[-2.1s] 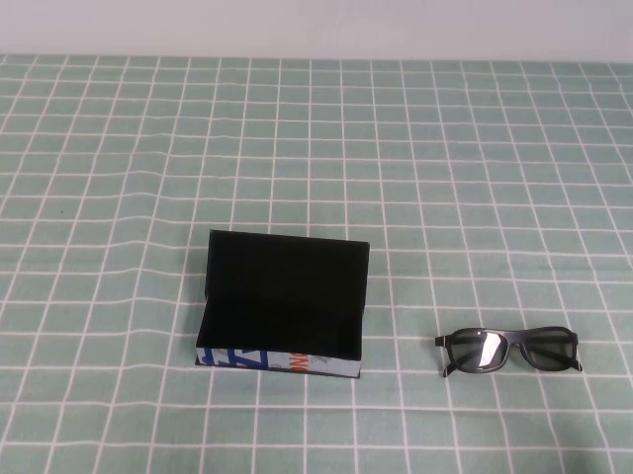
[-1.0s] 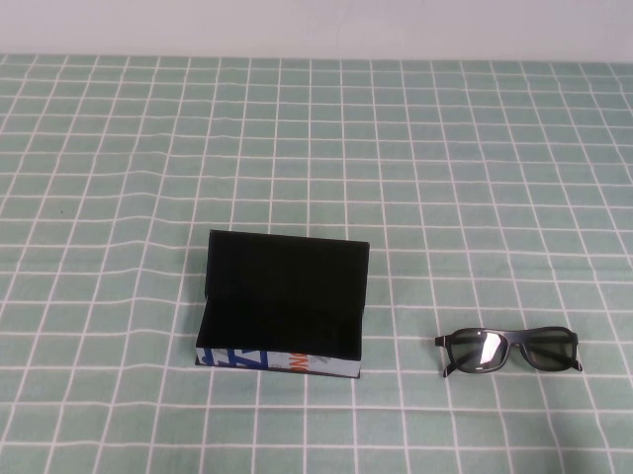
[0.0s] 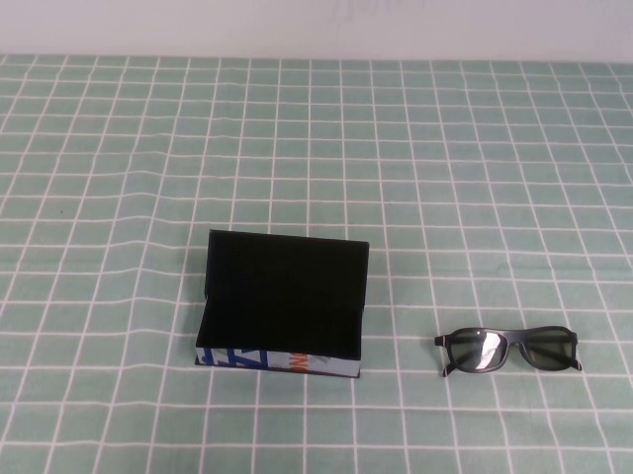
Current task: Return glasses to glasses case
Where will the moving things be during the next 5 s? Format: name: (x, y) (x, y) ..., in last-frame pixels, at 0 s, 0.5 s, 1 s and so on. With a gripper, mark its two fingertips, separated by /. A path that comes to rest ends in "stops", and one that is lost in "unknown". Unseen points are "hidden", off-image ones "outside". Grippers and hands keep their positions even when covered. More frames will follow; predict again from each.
black sunglasses: (509, 351) (509, 351) (509, 351) (509, 351) (509, 351) (509, 351) (509, 350) (508, 347) (509, 347) (513, 351) (521, 358)
robot's right gripper: outside outside outside (560, 219)/(560, 219) (549, 364)/(552, 352) (500, 374)/(508, 322) (499, 369)/(504, 317) (489, 364)/(491, 319) (489, 363)/(491, 330) (491, 363)/(493, 337) (498, 364)/(498, 353)

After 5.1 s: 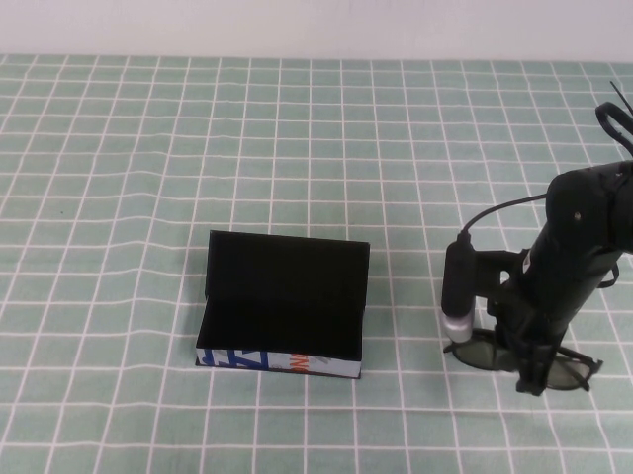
black sunglasses: (522, 359) (538, 360) (465, 295) (376, 274) (333, 310) (312, 313) (294, 320) (288, 334) (283, 328) stops
robot's right gripper: (502, 364)/(502, 358) (516, 365)/(515, 359) (458, 281)/(458, 275) (347, 290)/(347, 283) (287, 292)/(287, 285) (280, 316)/(280, 310) (279, 324)/(279, 317) (275, 343)/(274, 337) (266, 333)/(266, 326) (271, 343)/(269, 315) (226, 283)/(227, 261)

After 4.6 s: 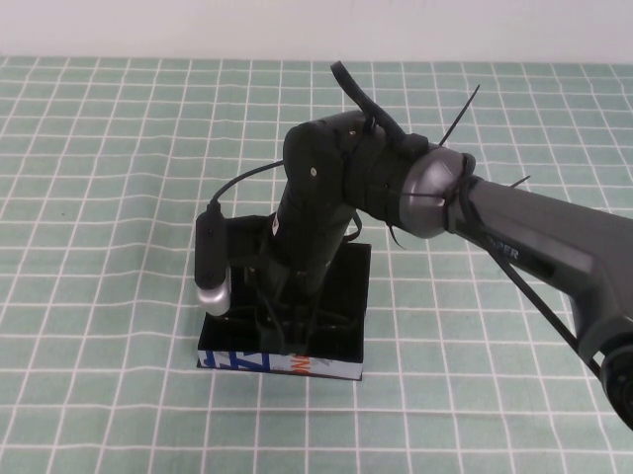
robot's right gripper: (271, 344)/(269, 313) (216, 275)/(217, 264) (249, 181)/(249, 181) (357, 34)/(358, 34) (608, 165)/(608, 164) outside outside outside outside outside outside

